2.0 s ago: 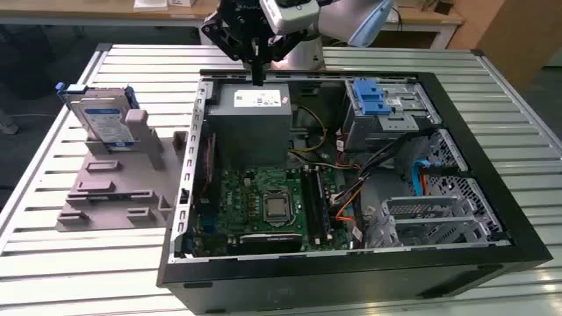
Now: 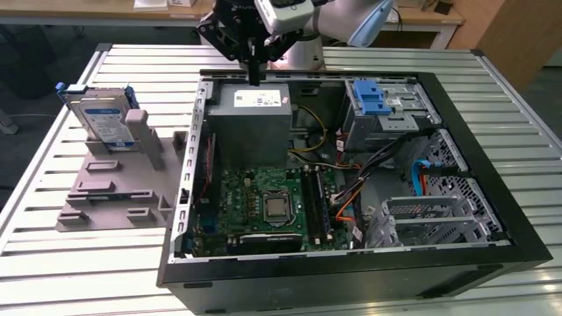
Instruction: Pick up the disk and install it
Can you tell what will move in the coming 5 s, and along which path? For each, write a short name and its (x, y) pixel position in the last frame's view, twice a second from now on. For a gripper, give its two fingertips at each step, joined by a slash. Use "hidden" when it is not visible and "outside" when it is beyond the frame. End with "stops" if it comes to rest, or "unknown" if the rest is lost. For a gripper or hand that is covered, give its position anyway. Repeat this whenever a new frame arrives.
gripper: (258, 83)/(257, 83) (256, 83)/(256, 83) (256, 83)/(255, 83) (254, 83)/(254, 83) (252, 83)/(251, 83) (248, 83)/(248, 83) (245, 83)/(245, 83) (243, 83)/(242, 83) (240, 83)/(240, 83) (238, 83)/(237, 83) (235, 83)/(235, 83)

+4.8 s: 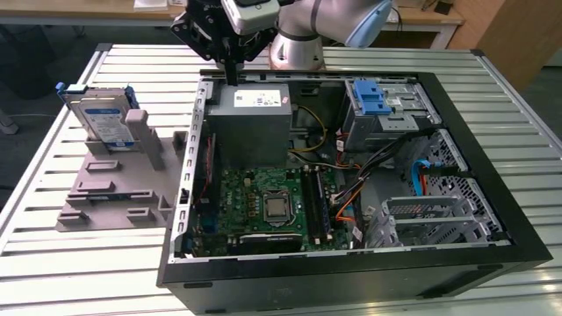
gripper: (236, 83)/(236, 83) (234, 83)/(233, 83) (232, 83)/(231, 83) (230, 83)/(229, 83) (227, 83)/(227, 83) (225, 83)/(225, 83) (223, 83)/(223, 83) (221, 83)/(220, 83) (218, 83)/(218, 83) stops

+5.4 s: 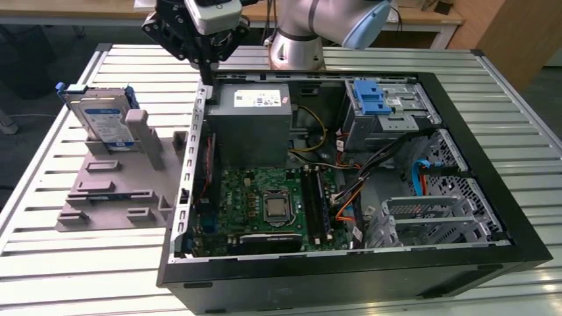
gripper: (213, 83)/(212, 83) (211, 83)/(210, 83) (209, 83)/(209, 83) (207, 83)/(207, 83) (205, 83)/(205, 83) (203, 83)/(203, 83) (201, 83)/(201, 83) (199, 83)/(199, 83) (198, 83)/(197, 83) stops

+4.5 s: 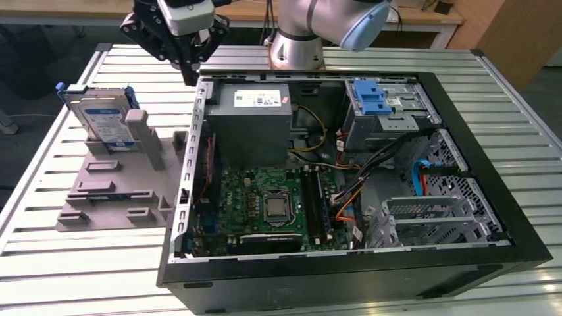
gripper: (195, 83)/(195, 83) (193, 83)/(193, 83) (191, 83)/(191, 83) (189, 83)/(189, 83) (187, 83)/(187, 83) (185, 83)/(184, 83) (183, 83)/(182, 83) (181, 83)/(181, 83) (179, 83)/(178, 83) stops

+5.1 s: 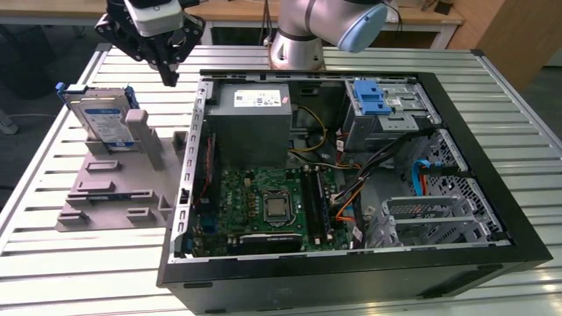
gripper: (175, 84)/(174, 84) (173, 84)/(172, 84) (171, 84)/(171, 84) (169, 84)/(169, 84) (167, 84)/(166, 84) (164, 84)/(163, 84) (161, 82)/(160, 82) (159, 77)/(159, 77) (156, 77)/(155, 77) stops

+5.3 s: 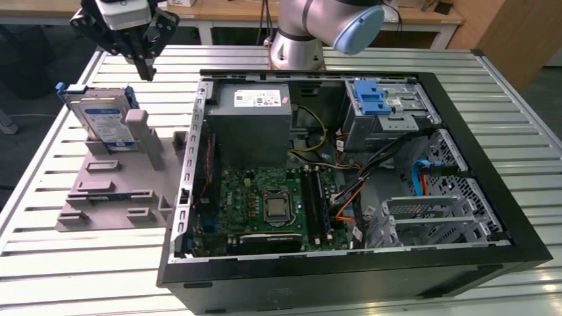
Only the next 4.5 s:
gripper: (152, 78)/(151, 78) (151, 78)/(150, 78) (149, 78)/(149, 78) (147, 78)/(147, 78) (145, 78)/(144, 78) (142, 78)/(141, 78) (139, 78)/(139, 78) (137, 78)/(137, 78) (131, 78)/(131, 78) (124, 78)/(124, 78)

